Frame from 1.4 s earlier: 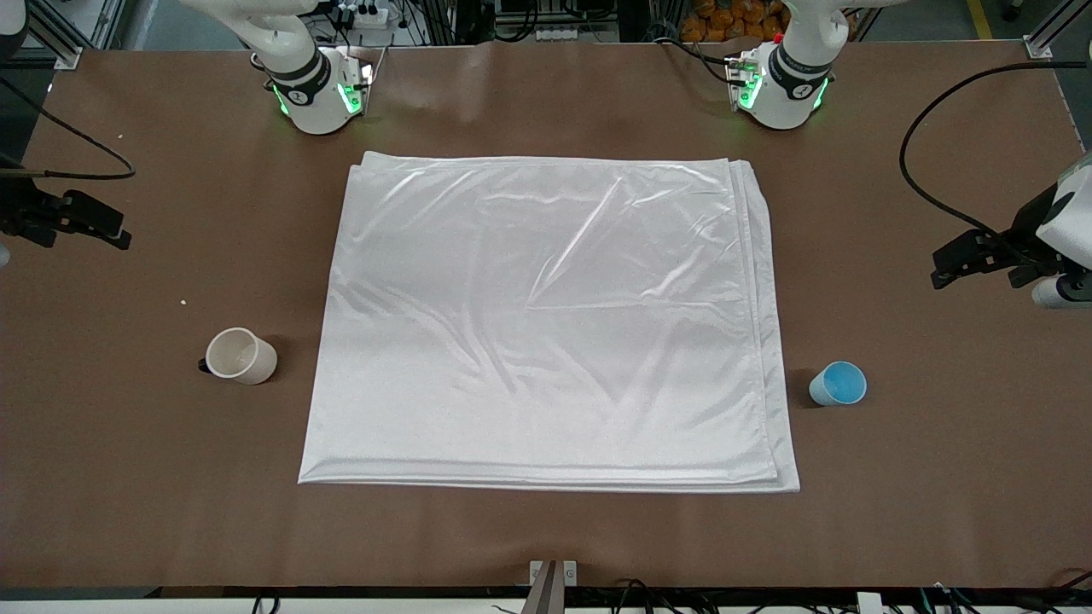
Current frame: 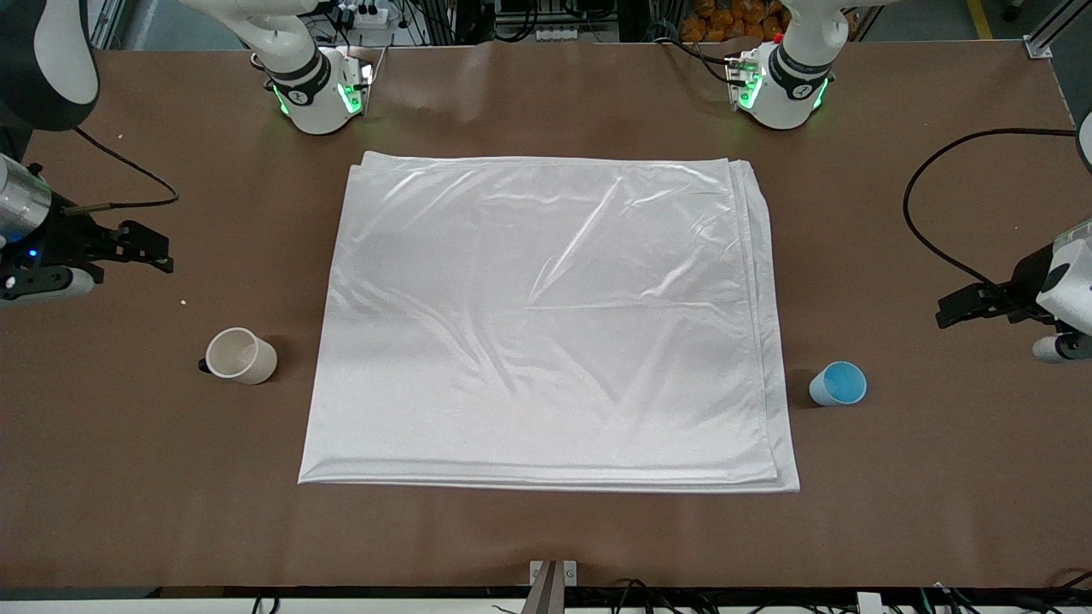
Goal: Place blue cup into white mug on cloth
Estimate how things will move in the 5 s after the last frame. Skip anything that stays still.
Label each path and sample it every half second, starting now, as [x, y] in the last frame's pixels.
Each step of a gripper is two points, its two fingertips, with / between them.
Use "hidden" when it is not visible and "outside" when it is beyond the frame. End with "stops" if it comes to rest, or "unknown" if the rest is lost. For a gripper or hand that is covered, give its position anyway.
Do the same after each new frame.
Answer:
white mug: [241, 356] [241, 356] [241, 356] [241, 356] [241, 356] [241, 356] [241, 356] [241, 356] [240, 357] [244, 361] [282, 355]
robot's left gripper: [941, 323]/[1005, 317] [910, 348]/[970, 344] [884, 369]/[939, 364] [858, 391]/[906, 386] [848, 385]/[895, 380] [840, 382]/[887, 378] [836, 383]/[870, 380] [847, 384]/[851, 384] [848, 386]/[850, 386] [847, 393]/[849, 393] [854, 400]/[856, 400]
robot's right gripper: [105, 276]/[169, 267] [136, 313]/[187, 287] [156, 341]/[194, 301] [176, 363]/[198, 316] [188, 386]/[196, 339] [180, 399]/[180, 353] [190, 396]/[189, 353] [206, 394]/[204, 353] [204, 381]/[203, 369] [201, 385]/[202, 376] [232, 380]/[233, 370]

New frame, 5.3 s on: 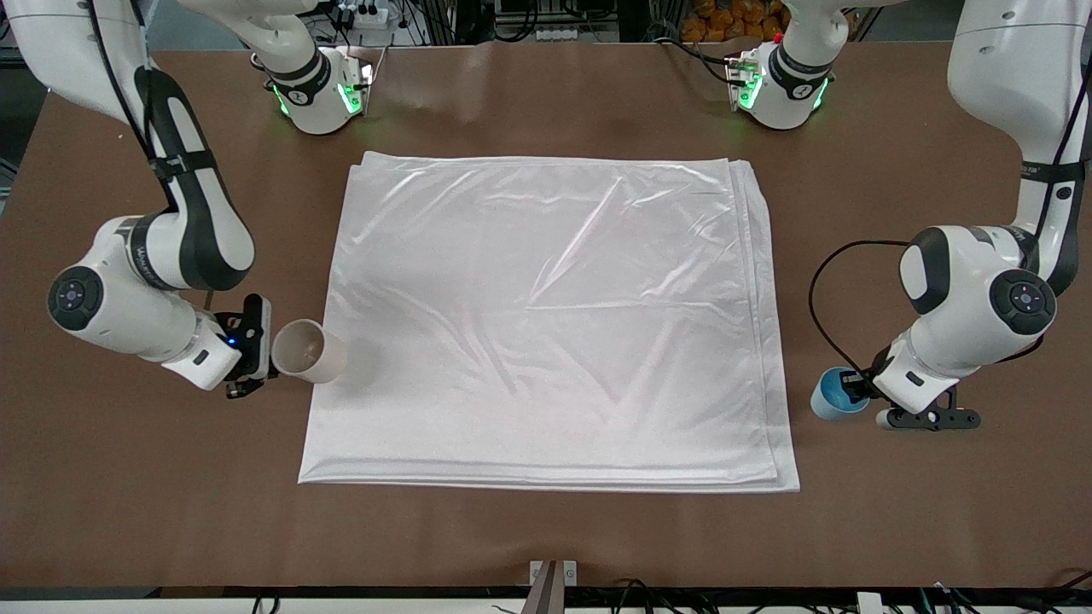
white mug: [305, 351] [375, 334] [444, 316] [484, 308] [503, 306] [522, 304] stops
blue cup: [840, 394] [823, 381] [807, 367] [789, 357] [771, 350] [753, 343] [707, 320] [661, 306] [569, 293] [529, 297] [518, 297]
robot's left gripper: [853, 399]/[855, 399] [830, 393]/[832, 394] [822, 381]/[825, 382] [782, 353]/[785, 353] [775, 350]/[778, 350] [769, 349]/[772, 349] [725, 326]/[727, 326] [682, 306]/[685, 306] [588, 295]/[591, 294] [545, 288]/[547, 287] [535, 293]/[537, 292]
robot's right gripper: [271, 375]/[272, 365] [345, 356]/[346, 346] [408, 332]/[409, 322] [455, 309]/[457, 300] [473, 312]/[476, 303] [480, 308]/[483, 300] [477, 317]/[482, 297] [439, 327]/[458, 283] [374, 302]/[404, 255] [291, 292]/[334, 245] [210, 274]/[266, 234]

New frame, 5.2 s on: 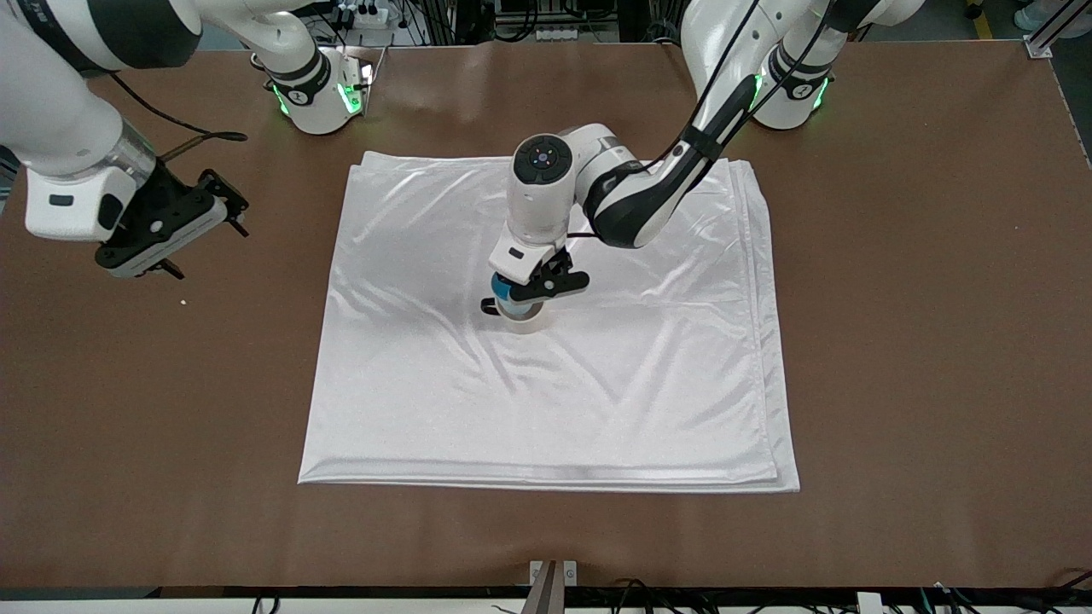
robot's left gripper: [530, 288]/[532, 288] [526, 296]/[546, 291] [543, 319]/[594, 307] [647, 290]/[709, 275] [781, 276]/[851, 269] [861, 282]/[931, 275] [888, 288]/[956, 283] [905, 292]/[972, 286] [911, 292]/[979, 285] [934, 288]/[1006, 279] [938, 280]/[1010, 272]
robot's right gripper: [182, 272]/[241, 233] [121, 273]/[187, 237] [114, 285]/[182, 248] [112, 285]/[181, 250] [100, 267]/[171, 250] [88, 233]/[158, 230] stops

